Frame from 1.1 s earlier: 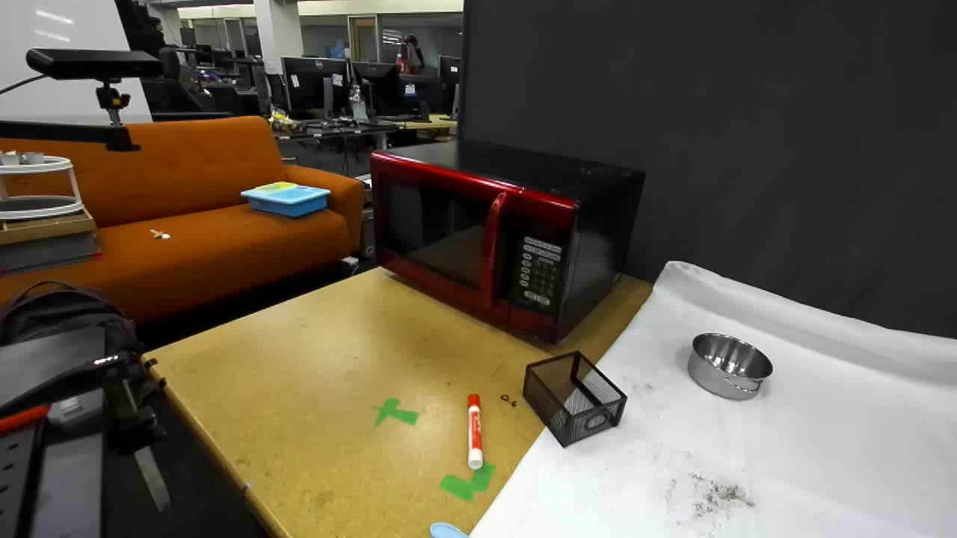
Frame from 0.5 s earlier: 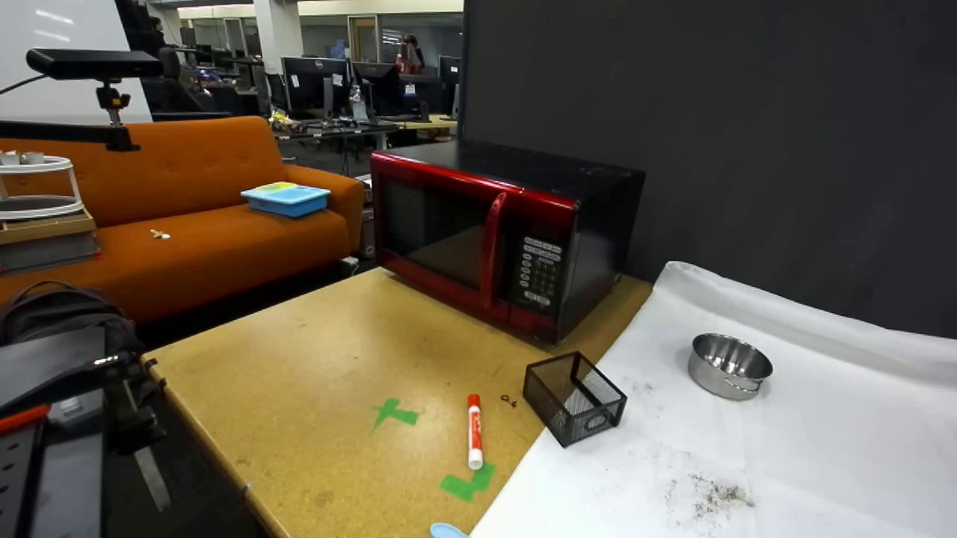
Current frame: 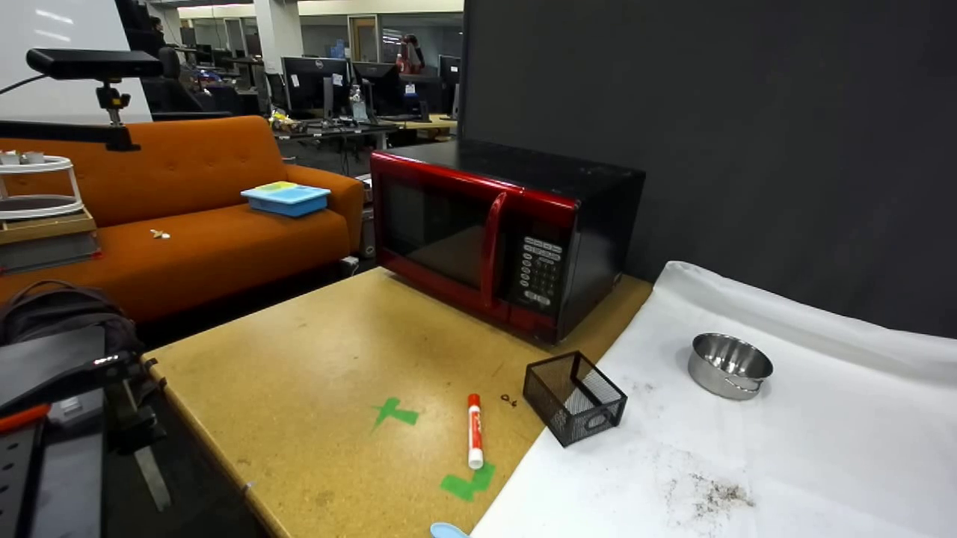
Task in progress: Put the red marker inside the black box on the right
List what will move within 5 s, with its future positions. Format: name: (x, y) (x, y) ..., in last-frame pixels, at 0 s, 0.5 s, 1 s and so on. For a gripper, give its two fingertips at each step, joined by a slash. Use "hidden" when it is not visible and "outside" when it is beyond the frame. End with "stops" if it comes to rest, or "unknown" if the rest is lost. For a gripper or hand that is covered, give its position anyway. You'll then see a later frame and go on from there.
gripper: outside (323, 85)/(243, 79) (409, 189)/(324, 175) (412, 187)/(328, 173) (404, 225)/(329, 214) (439, 288)/(378, 278) (517, 324)/(450, 330) (532, 334)/(464, 343) (515, 359)/(451, 365) (523, 388)/(460, 391) (531, 423)/(466, 422)

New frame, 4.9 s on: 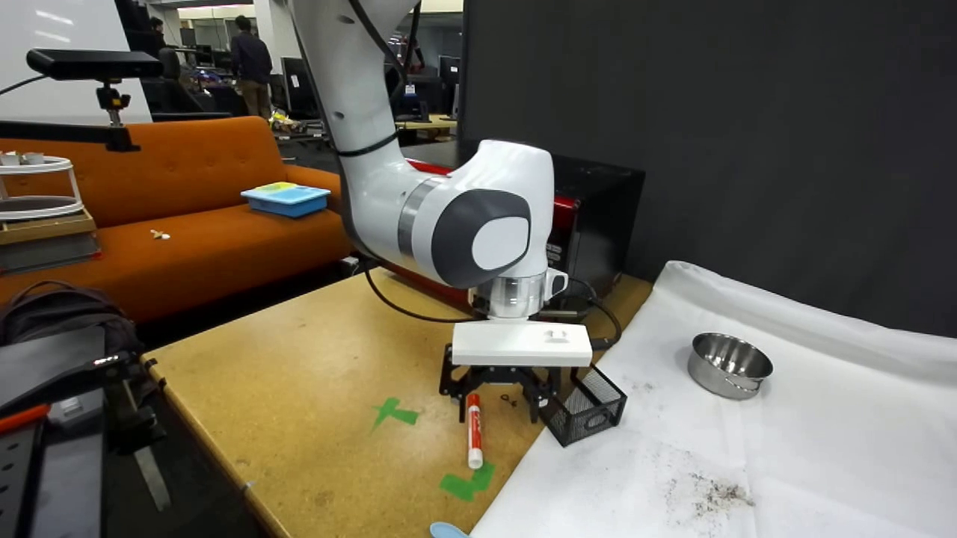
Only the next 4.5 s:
red and white marker: (474, 430) (474, 430) (481, 430) (505, 398) (529, 365) (555, 347) (589, 357) (587, 403) (578, 402) (574, 401)
gripper: (530, 419)/(465, 418) (514, 432)/(452, 429) (511, 437)/(473, 435) (503, 433)/(490, 433) (529, 387)/(516, 388) (570, 338)/(556, 340) (597, 361)/(583, 362) (604, 411)/(585, 413) (640, 404)/(585, 410) (634, 375)/(571, 379)

